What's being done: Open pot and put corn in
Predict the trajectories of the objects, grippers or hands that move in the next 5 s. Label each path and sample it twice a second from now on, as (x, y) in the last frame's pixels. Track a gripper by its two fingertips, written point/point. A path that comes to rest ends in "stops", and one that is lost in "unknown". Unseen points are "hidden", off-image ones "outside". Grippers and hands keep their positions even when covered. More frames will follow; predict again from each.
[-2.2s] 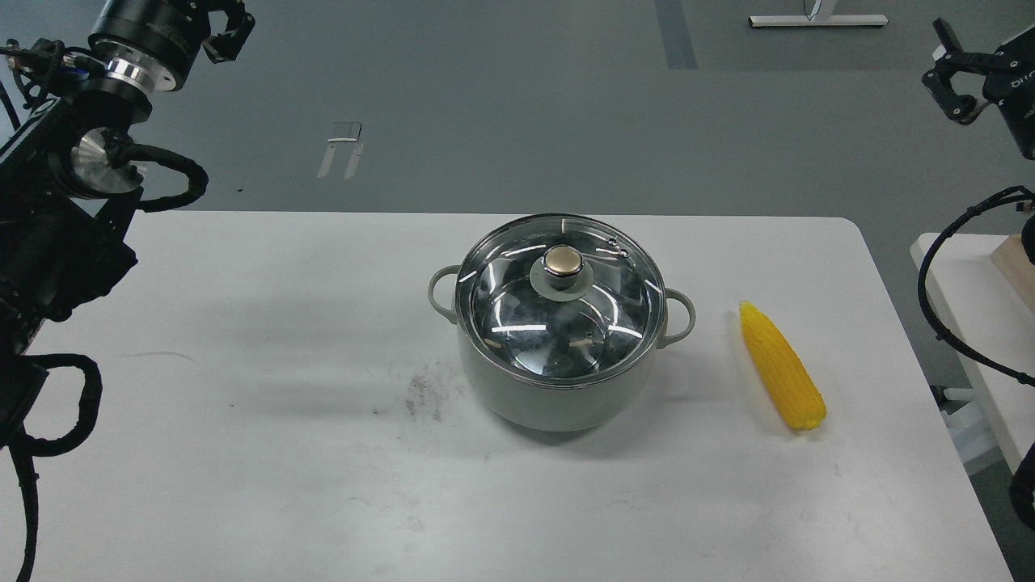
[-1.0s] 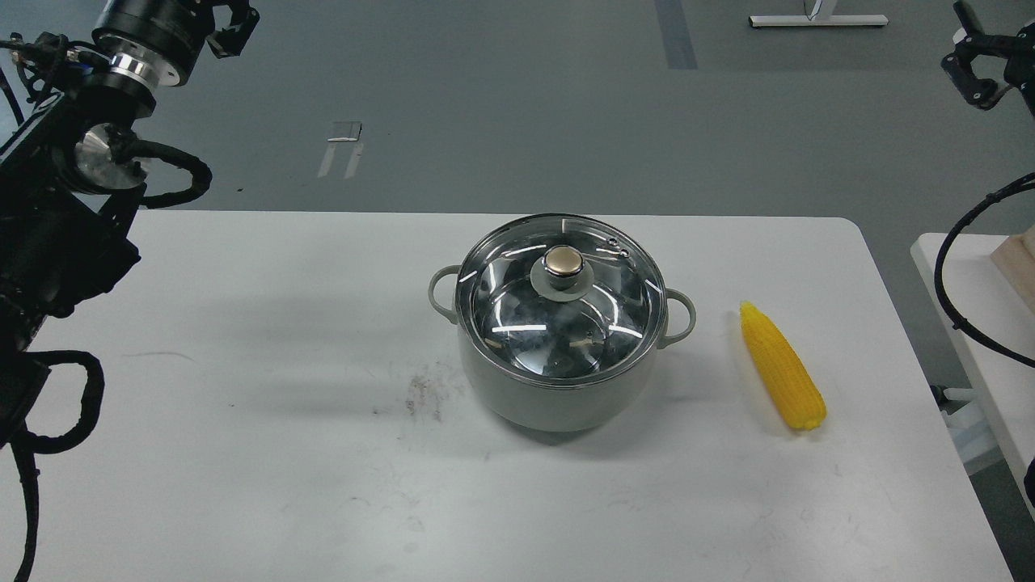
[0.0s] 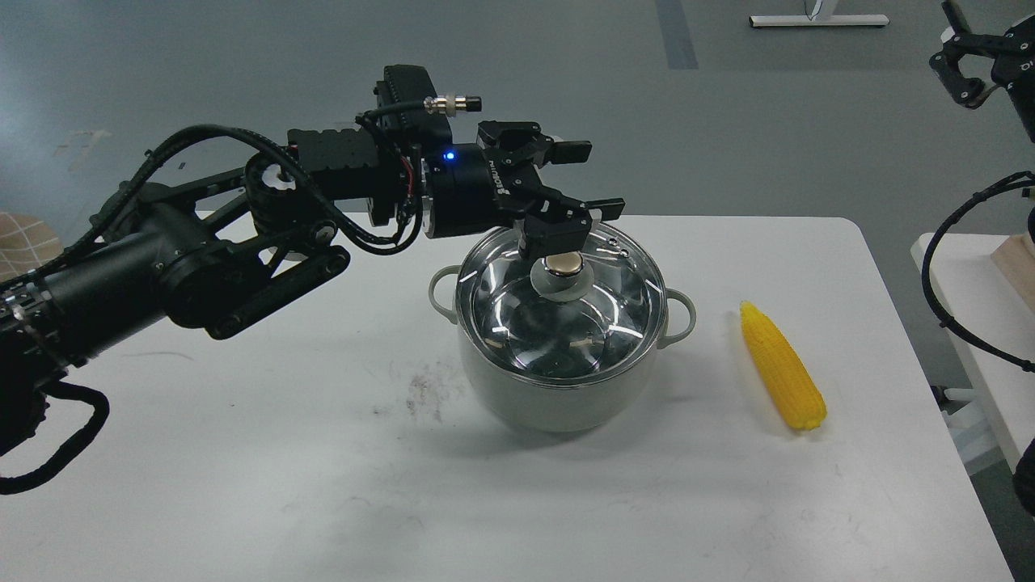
glass pot lid: (560, 299) (560, 299) (560, 299) (562, 298) (568, 287) (500, 254) (301, 224) (232, 303) (233, 348) (245, 369) (249, 375)
robot's left gripper: (615, 203)/(584, 154) (618, 277)/(595, 229) (591, 278)/(568, 239) (586, 281)/(569, 252) (585, 279)/(575, 262) (562, 166)/(550, 149) (313, 175)/(297, 163) (236, 274)/(218, 264) (251, 317)/(231, 307) (255, 342)/(227, 328) (254, 270)/(206, 258)
robot's right gripper: outside outside outside outside outside outside outside/(956, 4) outside/(953, 12) outside/(946, 31) outside/(941, 43) outside/(935, 57)

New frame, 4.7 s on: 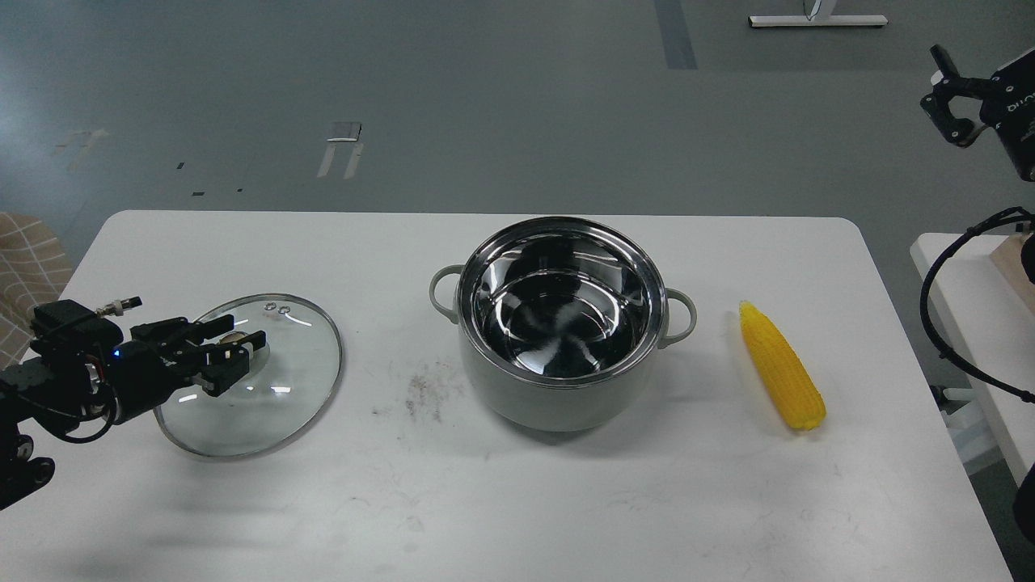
yellow corn cob: (783, 367) (783, 367) (783, 367) (783, 367) (742, 297) (700, 227) (605, 209) (577, 262) (565, 323) stops
robot's left gripper: (265, 343)/(223, 324) (197, 113)/(153, 128) outside outside outside outside outside outside outside outside outside
robot's right gripper: outside/(938, 44) (990, 5)/(934, 90) (913, 109)/(955, 153) (774, 268)/(832, 275) (758, 366)/(786, 365) (797, 267)/(797, 267) (590, 218)/(591, 218) (546, 286)/(590, 275) (536, 286)/(594, 271) outside/(673, 16) outside

